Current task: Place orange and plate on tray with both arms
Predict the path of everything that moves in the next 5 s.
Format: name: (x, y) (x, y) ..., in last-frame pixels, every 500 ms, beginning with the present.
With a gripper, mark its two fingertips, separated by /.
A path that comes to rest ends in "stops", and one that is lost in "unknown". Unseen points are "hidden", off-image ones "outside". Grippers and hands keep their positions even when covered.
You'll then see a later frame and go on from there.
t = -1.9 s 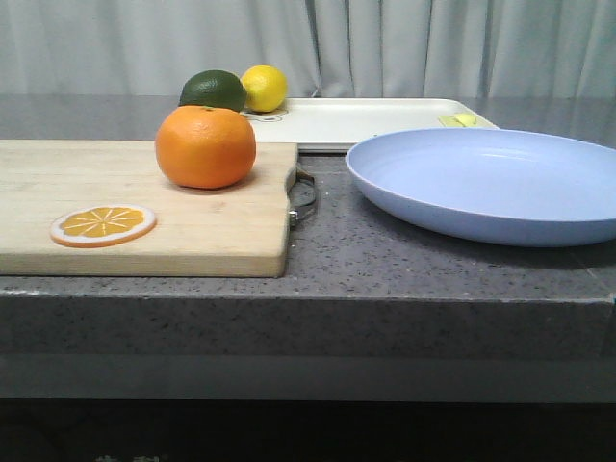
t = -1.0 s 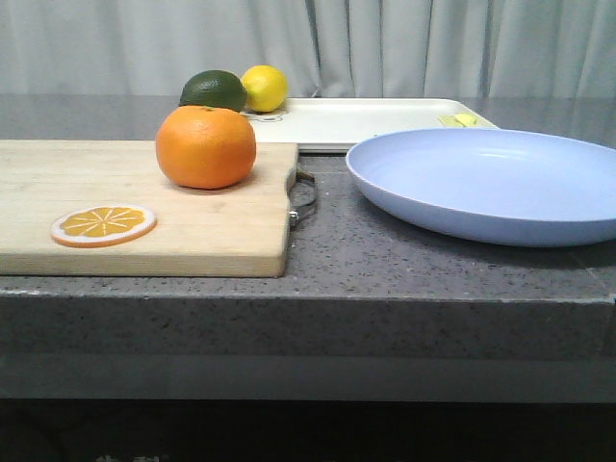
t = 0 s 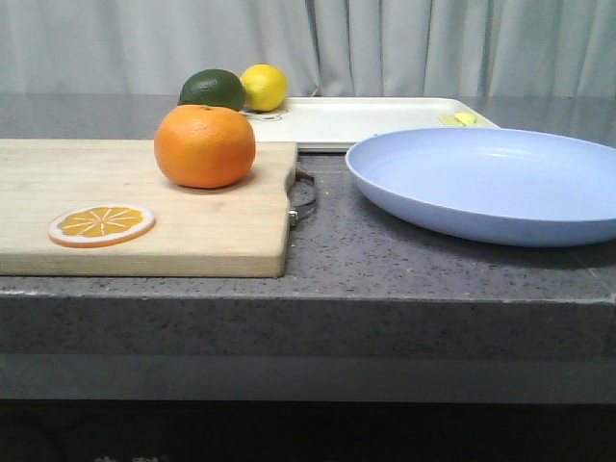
whole orange: (205, 146) (205, 146) (205, 146) (205, 146) (205, 146) (205, 146) (204, 146) (207, 133) (326, 89) (446, 111) (493, 157)
robot's left gripper: outside outside outside outside outside (167, 32)/(242, 26) (188, 114)/(255, 129) (190, 146)/(247, 159) (292, 68)/(346, 75) (459, 128)/(526, 139) (472, 143)/(559, 162)

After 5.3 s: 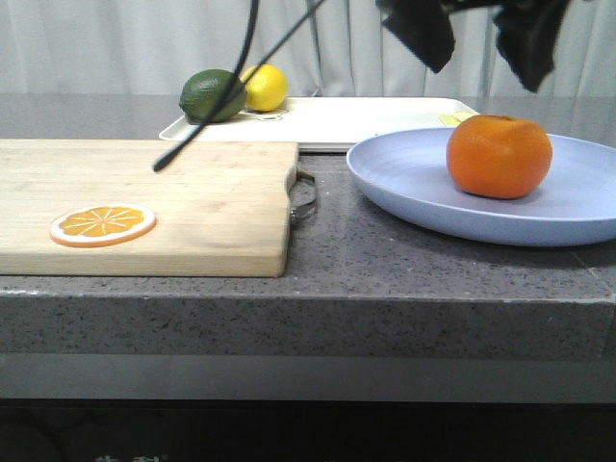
whole orange: (499, 157) (499, 157) (499, 157) (499, 157) (499, 157) (499, 157) (493, 157) (487, 158) (489, 154) (473, 137) (402, 85)
light blue plate: (502, 186) (502, 186) (502, 186) (502, 186) (502, 186) (502, 186) (498, 186) (492, 187) (496, 182) (494, 157) (457, 99)
robot's left gripper: (470, 61)/(540, 74) (443, 112)/(444, 112) (387, 69)/(387, 69) outside outside outside outside stops
robot's right gripper: outside outside outside outside outside outside outside (604, 141)/outside outside outside (606, 60)/(612, 63)

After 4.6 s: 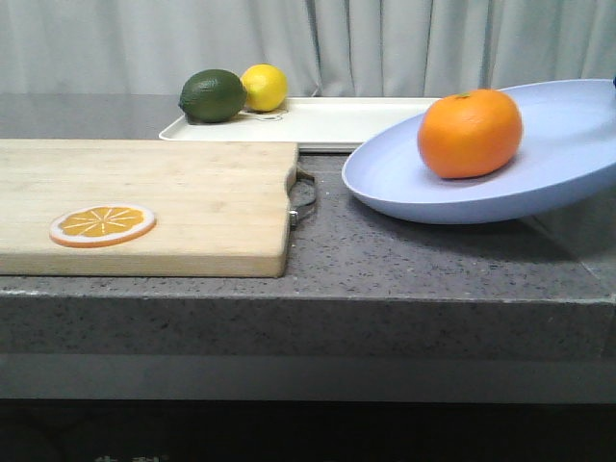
whole orange: (470, 134) (387, 74) (316, 59) (283, 92) (280, 100) stops
light blue plate: (494, 152) (450, 88) (391, 69) (342, 102) (336, 111) stops
robot's right gripper: outside (595, 48)/(600, 51) (508, 22)/(512, 25) (437, 92)/(440, 95) (445, 55)/(452, 61) outside outside outside outside outside outside

